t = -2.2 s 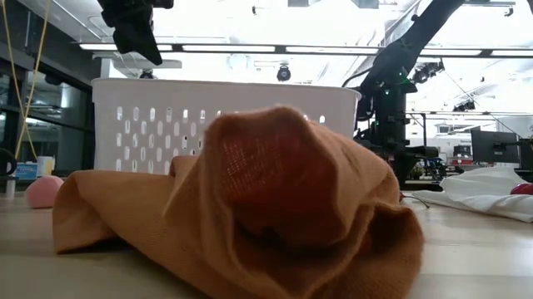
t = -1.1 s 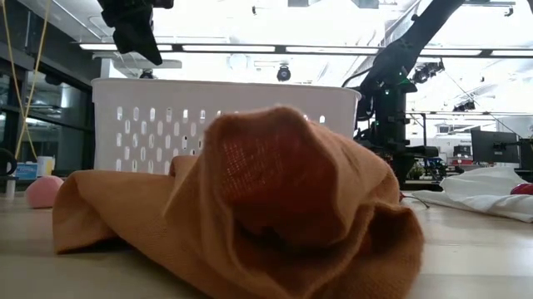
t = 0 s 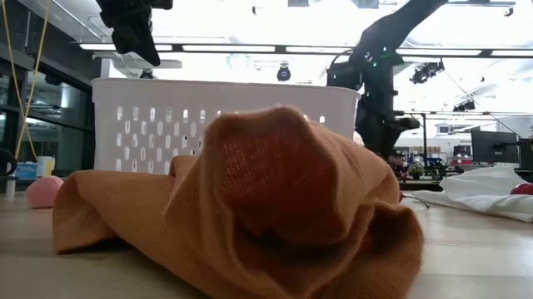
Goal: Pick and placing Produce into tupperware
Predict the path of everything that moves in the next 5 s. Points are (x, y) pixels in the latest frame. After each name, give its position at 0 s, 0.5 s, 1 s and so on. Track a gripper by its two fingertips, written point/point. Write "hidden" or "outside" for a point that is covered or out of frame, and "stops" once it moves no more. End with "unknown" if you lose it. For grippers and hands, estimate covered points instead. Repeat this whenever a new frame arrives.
red strawberry: hidden (366, 112) (356, 57) (355, 30) hidden hidden hidden hidden hidden (271, 56) hidden
robot's left gripper: (157, 65)/(157, 65) (156, 66)/(156, 66) (156, 66)/(156, 66) (156, 66)/(156, 66) (156, 65)/(156, 65) (151, 60)/(151, 60) (134, 42)/(134, 42) (106, 9)/(106, 9) outside stops
robot's right gripper: (374, 163)/(381, 164) (360, 117)/(367, 120) (349, 52)/(354, 58) (348, 14)/(351, 23) outside outside outside outside (260, 7)/(265, 22) (272, 82)/(278, 92) (280, 128)/(287, 136)

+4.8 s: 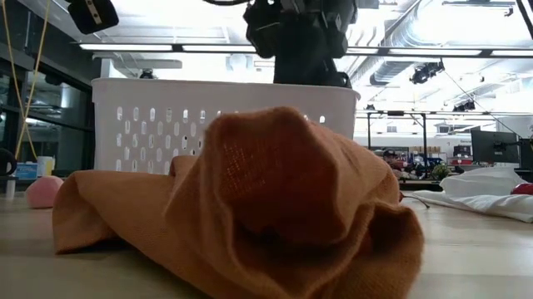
robot's right gripper: (278, 115)/(285, 123) (284, 148)/(292, 155) (280, 146)/(292, 155) (248, 113)/(264, 128) (250, 78)/(262, 89) (310, 90)/(319, 94) (350, 94)/(364, 93) (358, 84)/(377, 84) (391, 67)/(416, 67) (446, 42)/(484, 39) (504, 20)/outside

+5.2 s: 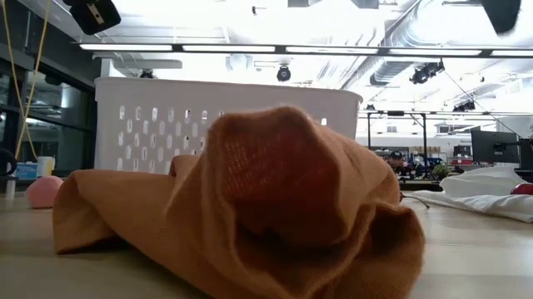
robot's right gripper: (509, 38)/outside (529, 91)/outside (511, 169)/outside (492, 178)/(528, 180) (498, 182)/outside (500, 185)/outside (504, 185)/outside (503, 192)/outside (495, 191)/outside (501, 192)/outside (505, 192)/outside

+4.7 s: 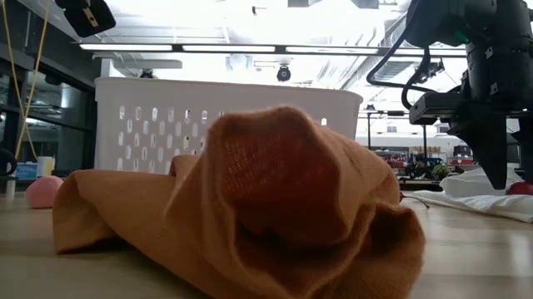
dark red fruit: (521, 191) (522, 192) (523, 192) (523, 192) (510, 178) (466, 142) (402, 91) (344, 41) (316, 4) hidden hidden
robot's left gripper: (82, 5)/(82, 5) (81, 5)/(81, 5) (80, 6)/(80, 6) (80, 6)/(80, 6) (80, 6)/(80, 6) (82, 5)/(82, 5) outside outside outside outside outside
robot's right gripper: (503, 192)/outside (510, 201)/outside (510, 203)/outside (518, 204)/outside (507, 192)/(524, 195) (462, 150)/(475, 153) (390, 95)/(399, 101) (338, 40)/(343, 49) outside/(312, 11) outside outside

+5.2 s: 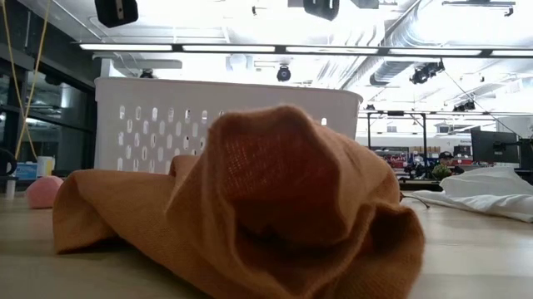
dark red fruit: hidden (237, 0) (254, 49) (242, 81) hidden hidden hidden hidden hidden hidden hidden
robot's right gripper: outside outside/(237, 2) (248, 51)/(259, 56) (236, 85)/(248, 89) (227, 123)/(242, 126) (228, 147)/(242, 149) (223, 146)/(246, 151) (211, 139)/(237, 145) (225, 94)/(249, 100) (266, 72)/(288, 76) (280, 60)/(299, 65)

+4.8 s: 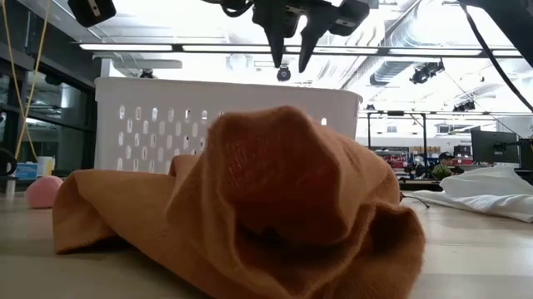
robot's left gripper: outside outside outside stops
robot's right gripper: (281, 69)/(301, 73) (294, 44)/(310, 49) (386, 70)/(404, 70) (397, 95)/(415, 96) (389, 123)/(407, 125) (383, 146)/(401, 147) (373, 169)/(392, 170) (376, 178)/(394, 179) (388, 192)/(407, 192) (387, 204)/(407, 205) (388, 204)/(405, 205)

